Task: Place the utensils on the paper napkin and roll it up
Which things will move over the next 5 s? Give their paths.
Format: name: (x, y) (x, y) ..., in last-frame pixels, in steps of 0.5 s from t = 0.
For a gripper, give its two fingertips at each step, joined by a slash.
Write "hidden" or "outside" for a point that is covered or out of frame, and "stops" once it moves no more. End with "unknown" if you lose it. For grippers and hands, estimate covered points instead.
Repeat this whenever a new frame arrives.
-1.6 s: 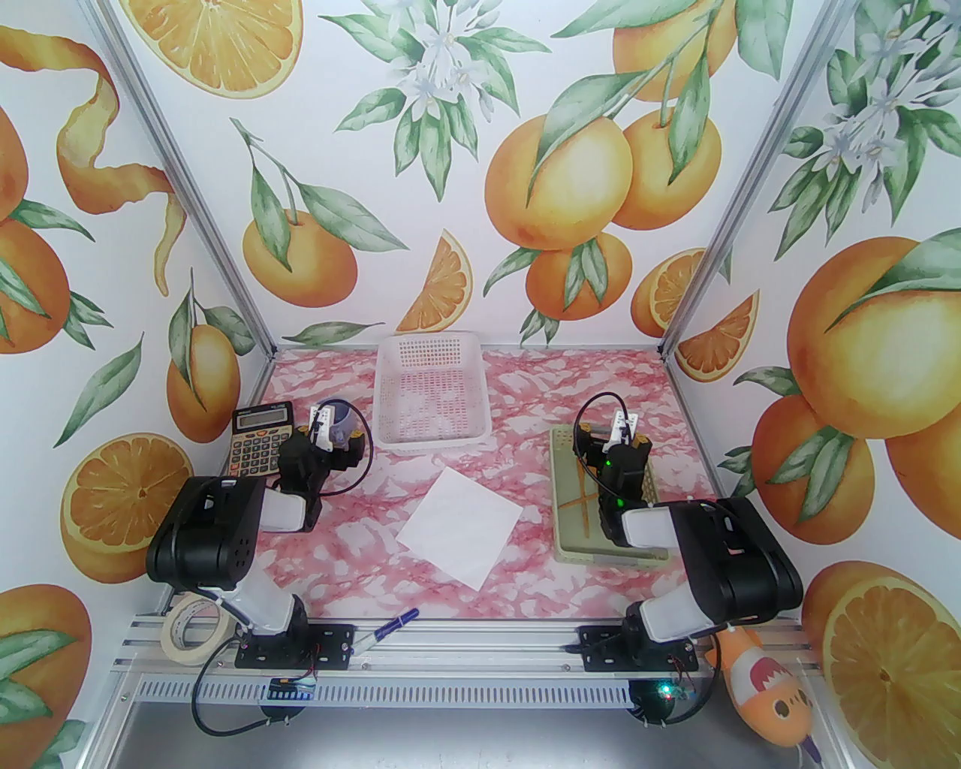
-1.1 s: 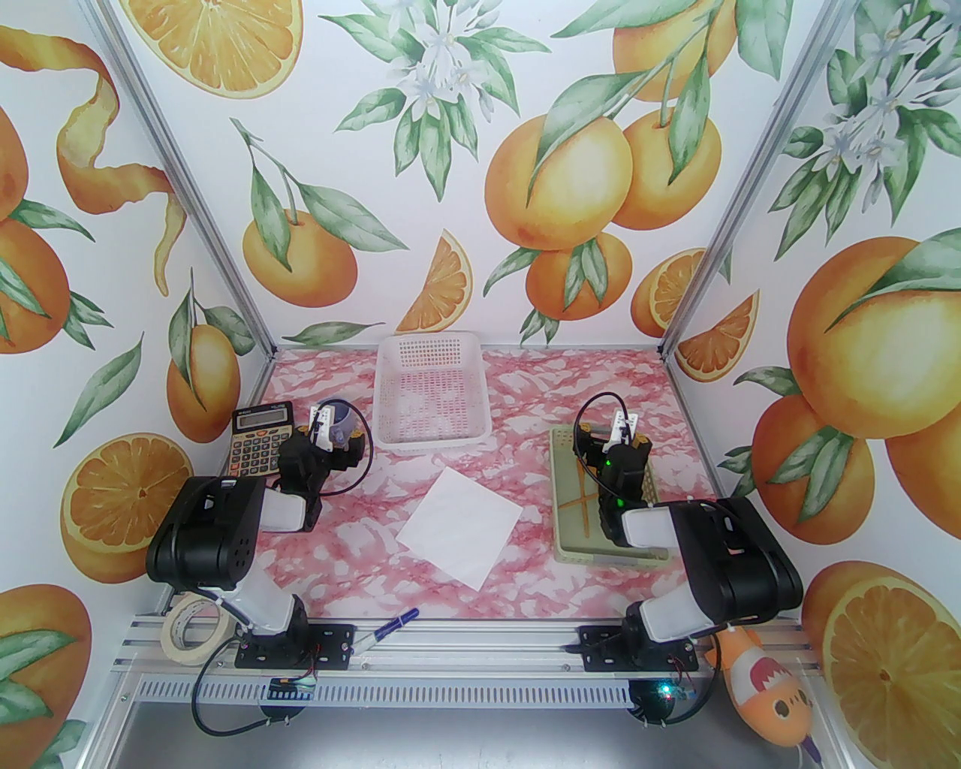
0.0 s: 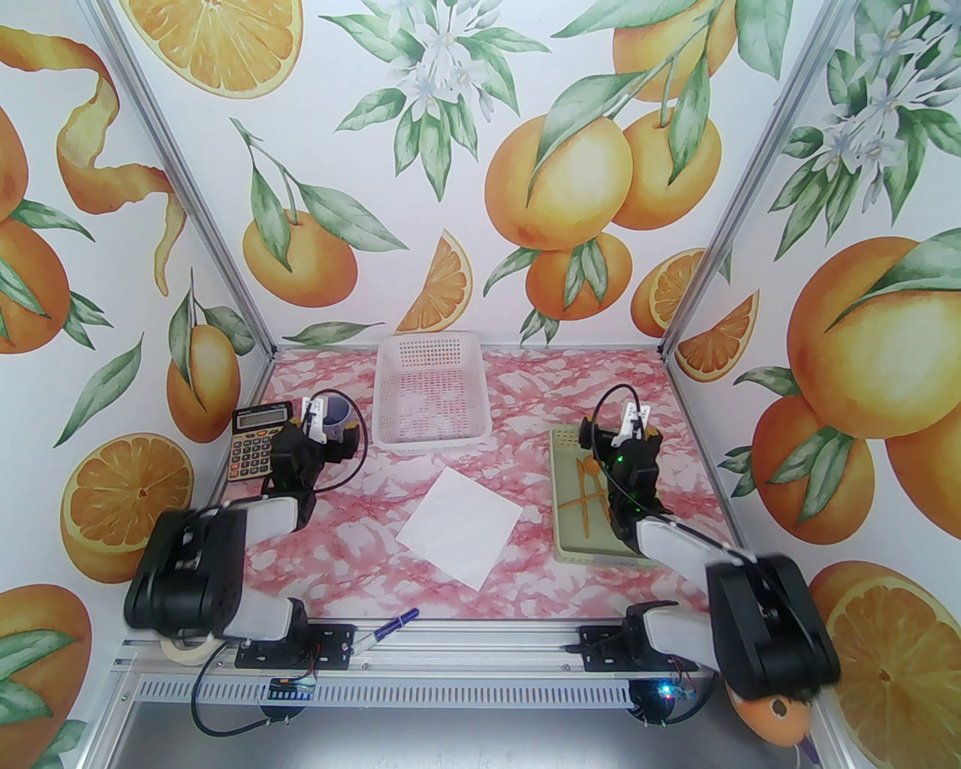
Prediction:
green plastic basket: (608, 494) (608, 494) (608, 494) (608, 494) (610, 492) (612, 476) (608, 456) (602, 441) (595, 425) stops
orange fork: (592, 496) (592, 496) (592, 496) hidden hidden hidden hidden hidden (580, 424) stops
orange spoon: (601, 493) (601, 493) (601, 493) (601, 493) (602, 491) (603, 474) (599, 455) (592, 439) (586, 424) stops
orange knife: (583, 499) (583, 499) (583, 499) (583, 499) (584, 497) (587, 480) (586, 461) (582, 446) (577, 431) stops
left gripper: (297, 419)/(354, 425) (312, 425)/(364, 431) (326, 431)/(373, 437) (329, 433)/(375, 439) (329, 433)/(375, 439) (327, 431)/(374, 437) (327, 431)/(373, 437) (328, 435)/(375, 441) (330, 438)/(377, 444) (351, 464)/(398, 473) (376, 497)/(424, 509)
right gripper: (592, 421)/(655, 428) (570, 448)/(625, 451) (549, 475)/(595, 473) (549, 490)/(573, 488) (553, 493)/(563, 493) (556, 476)/(563, 476) (554, 452)/(563, 452) (548, 432)/(559, 432) (542, 413)/(556, 413) (554, 423)/(577, 426) (570, 442)/(604, 448)

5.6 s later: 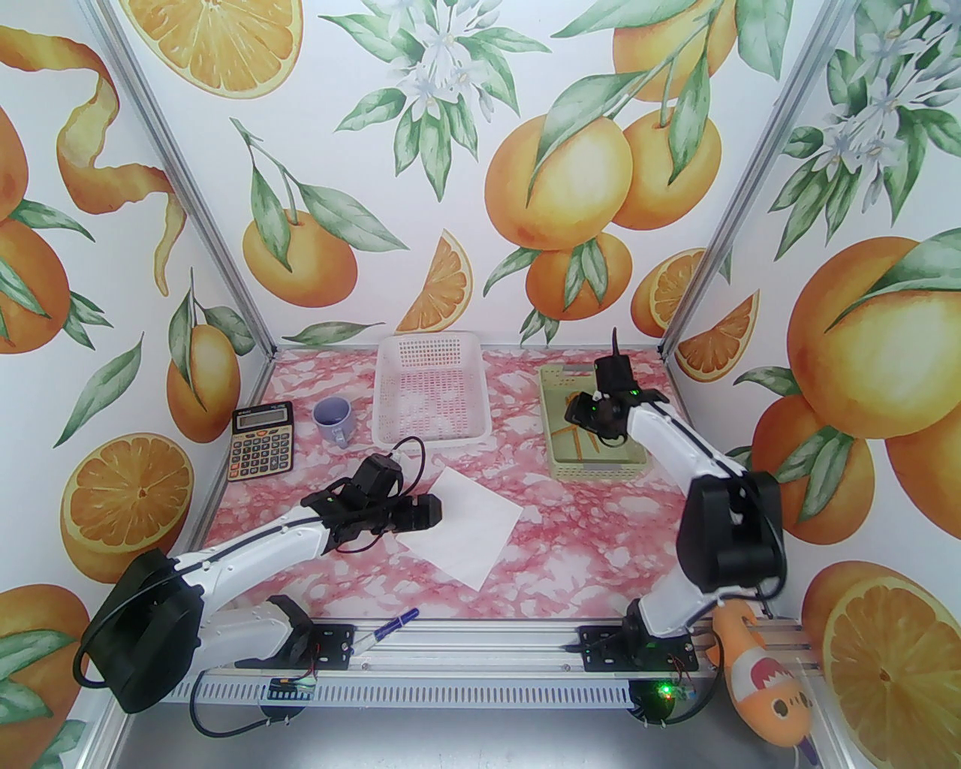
orange fork: (578, 424) (578, 424) (578, 424) (578, 424) (578, 423) (582, 418) (566, 432) (529, 464) (492, 496) (469, 514) (461, 516)
left gripper: (387, 503)/(434, 517) (376, 495)/(424, 507) (364, 487)/(414, 496) (354, 481)/(405, 488) (354, 481)/(405, 489) (353, 480)/(404, 488) (350, 475)/(401, 483) (347, 467)/(399, 476) (344, 460)/(397, 470) stops
right gripper: (572, 416)/(595, 433) (572, 416)/(592, 432) (572, 416)/(589, 431) (572, 416)/(586, 431) (574, 419)/(582, 428) (578, 416)/(584, 422) (562, 430)/(568, 435) (526, 463)/(533, 465) (491, 496)/(498, 495) (467, 514)/(475, 513) (459, 516)/(467, 514)

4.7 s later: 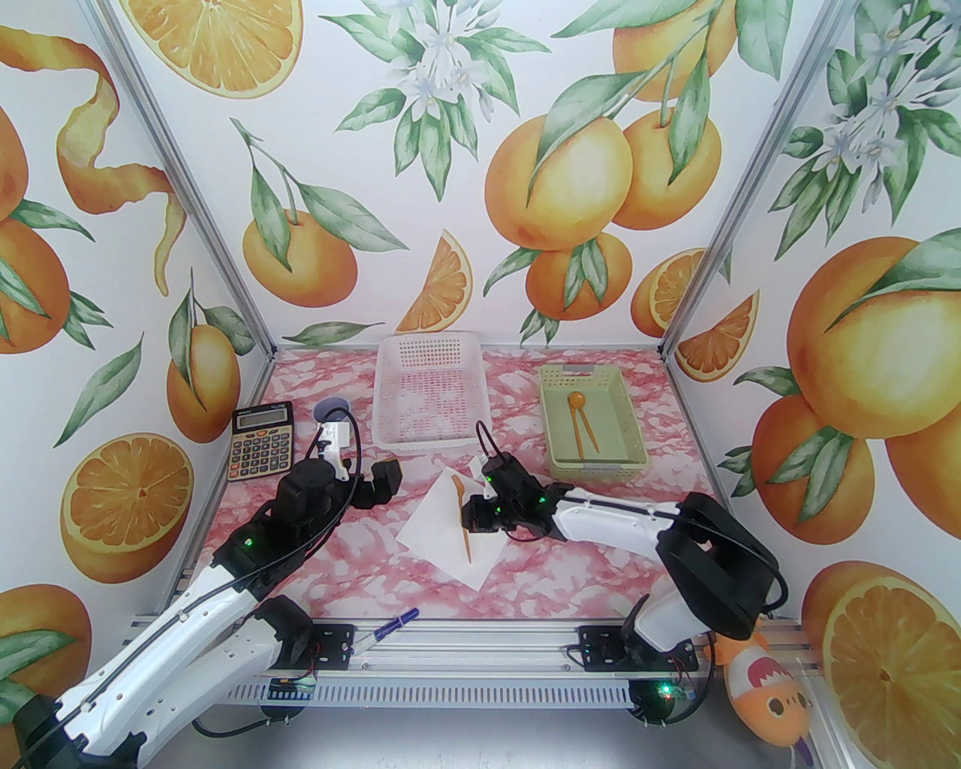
left gripper: (342, 457)/(396, 467) (341, 457)/(395, 467) (341, 456)/(395, 466) (341, 450)/(396, 464) (343, 438)/(398, 460) (344, 427)/(399, 457) (369, 434)/(412, 476) (391, 440)/(423, 493) stops
right gripper: (461, 518)/(468, 517) (458, 514)/(466, 512) (456, 516)/(465, 515) (455, 515)/(465, 513) (454, 506)/(468, 505) (453, 497)/(471, 497) (472, 482)/(492, 483) (493, 465)/(514, 466) (531, 433)/(552, 437) (560, 415)/(579, 418) (568, 409)/(587, 412)

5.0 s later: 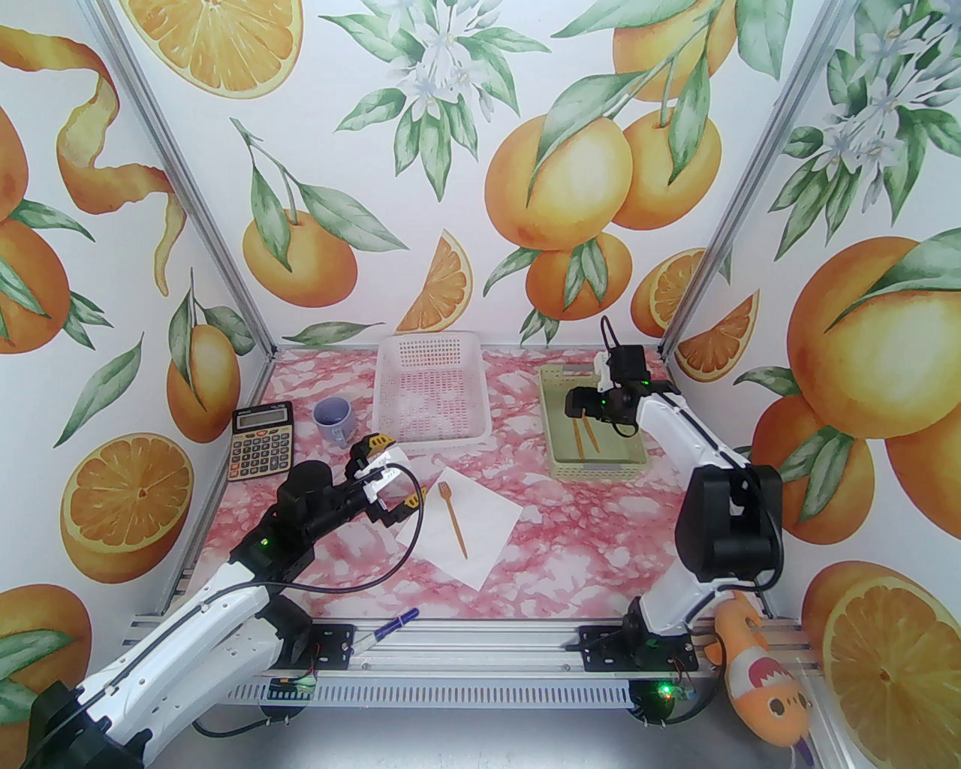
orange spoon: (584, 421) (584, 421) (584, 421) (584, 421) (586, 421) (589, 420) (591, 419) (594, 417) (595, 408) (594, 403) (586, 407)
right gripper: (569, 408)/(587, 412) (575, 410)/(593, 413) (577, 415)/(594, 416) (579, 419)/(596, 420) (582, 422)/(596, 421) (586, 422)/(595, 421) (588, 421)/(595, 421) (591, 419)/(597, 419) (592, 413)/(598, 413) (591, 410)/(597, 410) (583, 418)/(589, 418)

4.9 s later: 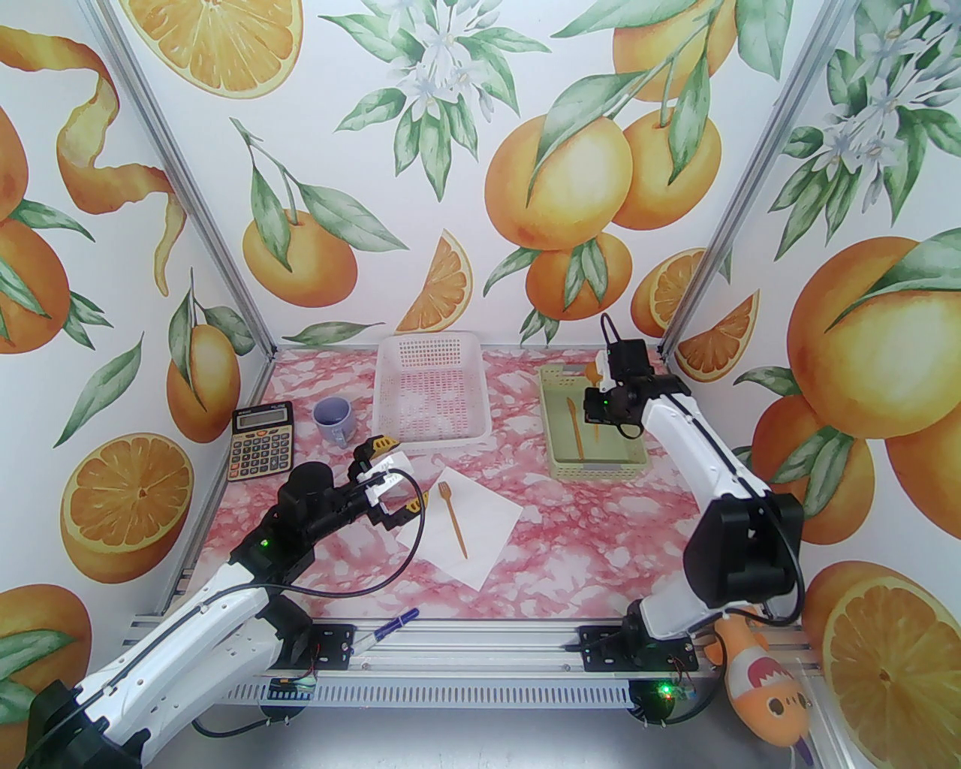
orange spoon: (595, 399) (561, 428) (528, 457) (496, 485) (478, 504) (473, 514) (469, 515) stops
left gripper: (399, 442)/(429, 496) (401, 443)/(430, 498) (402, 445)/(430, 501) (404, 446)/(431, 504) (410, 451)/(435, 508) (413, 454)/(436, 511) (414, 455)/(437, 513) (414, 455)/(437, 514) (414, 456)/(437, 515) (404, 445)/(432, 502) (391, 440)/(424, 491)
right gripper: (592, 410)/(598, 410) (559, 440)/(565, 439) (527, 469)/(533, 468) (496, 498)/(502, 497) (478, 516)/(484, 514) (472, 525)/(478, 523) (467, 525)/(473, 524) (465, 525)/(471, 524) (461, 526)/(472, 524) (458, 519)/(473, 517) (479, 486)/(495, 485)

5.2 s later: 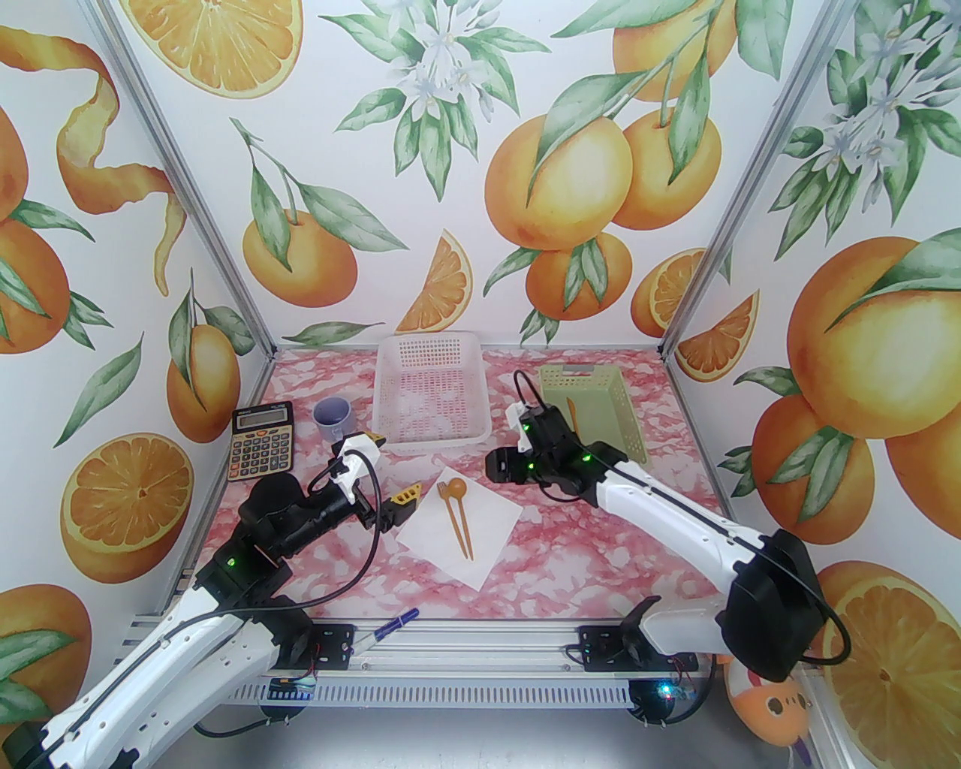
left gripper: (386, 439)/(420, 487) (386, 445)/(421, 493) (388, 455)/(422, 494) (391, 462)/(425, 492) (393, 470)/(427, 493) stops
right gripper: (490, 470)/(506, 470) (521, 435)/(538, 437) (551, 407)/(567, 410) (557, 409)/(574, 412) (563, 414)/(580, 416) (567, 422)/(583, 423) (572, 427)/(584, 427) (577, 426)/(583, 426) (581, 422)/(587, 422) (584, 412)/(590, 412) (578, 412)/(584, 412)

